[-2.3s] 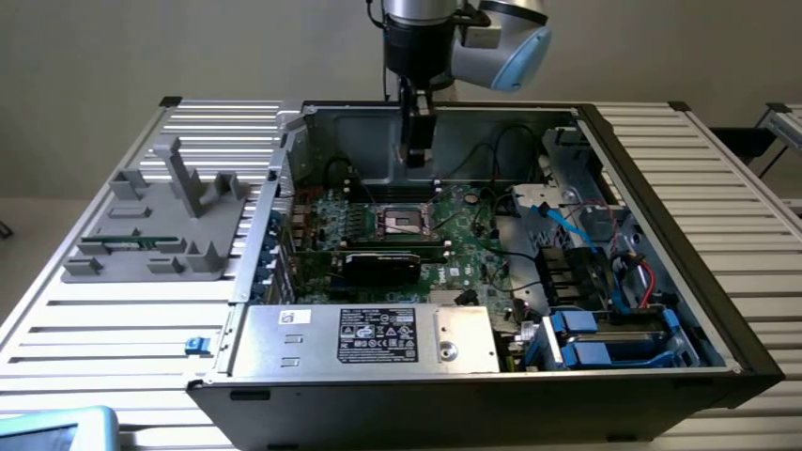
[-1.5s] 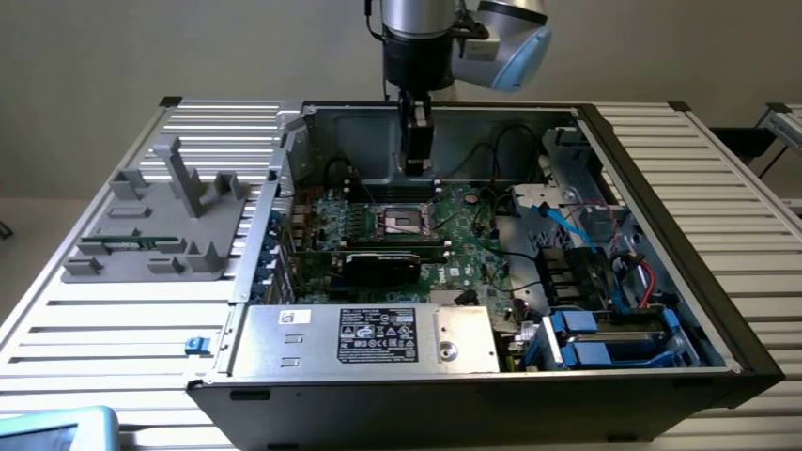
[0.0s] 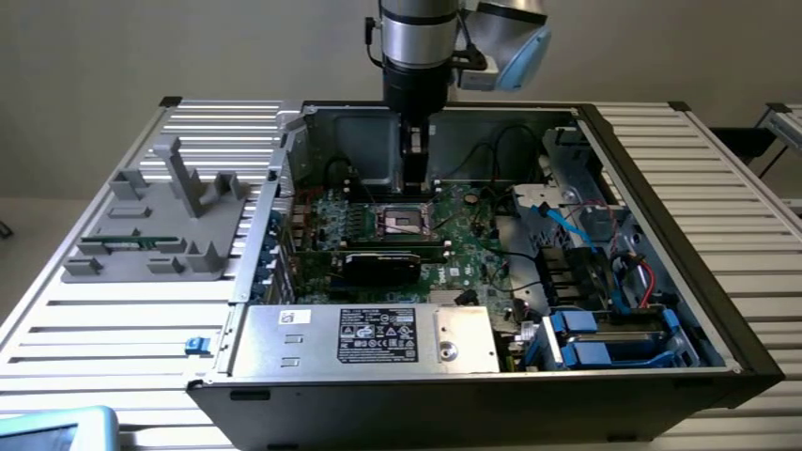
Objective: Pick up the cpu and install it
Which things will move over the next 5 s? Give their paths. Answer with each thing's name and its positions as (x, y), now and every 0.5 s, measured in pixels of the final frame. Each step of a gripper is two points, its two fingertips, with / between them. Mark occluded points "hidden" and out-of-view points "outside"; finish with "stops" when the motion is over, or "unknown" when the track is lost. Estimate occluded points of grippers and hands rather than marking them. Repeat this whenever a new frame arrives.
square silver CPU: (407, 189) (407, 193) (407, 197) (406, 200) (405, 202) (404, 204) (403, 207) (402, 210) stops
gripper: (411, 195)/(410, 173) (411, 200)/(409, 178) (412, 203)/(410, 181) (410, 205)/(408, 183) (409, 207)/(407, 185) (409, 208)/(407, 187) (407, 212)/(406, 191) (405, 216)/(404, 195) stops

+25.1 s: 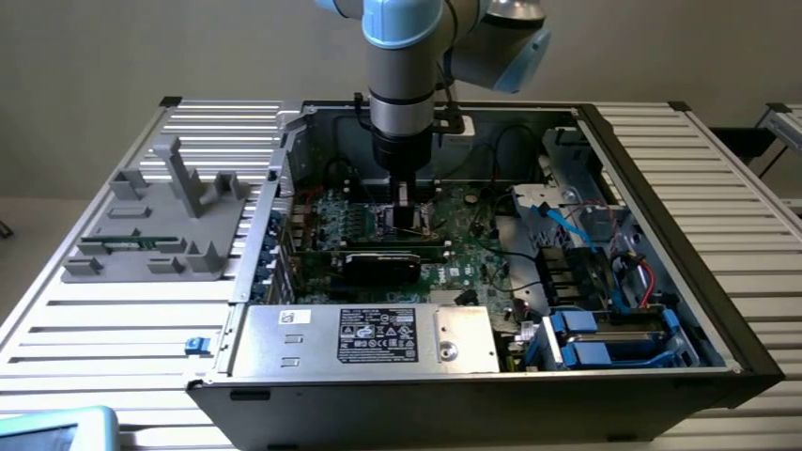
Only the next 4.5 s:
gripper: (403, 232)/(402, 210) (403, 232)/(402, 210) (403, 234)/(402, 208) (403, 230)/(402, 204) (408, 222)/(406, 196) (412, 214)/(411, 188) (417, 209)/(415, 183) (425, 206)/(423, 179) (434, 200)/(431, 173) (446, 196)/(442, 169)

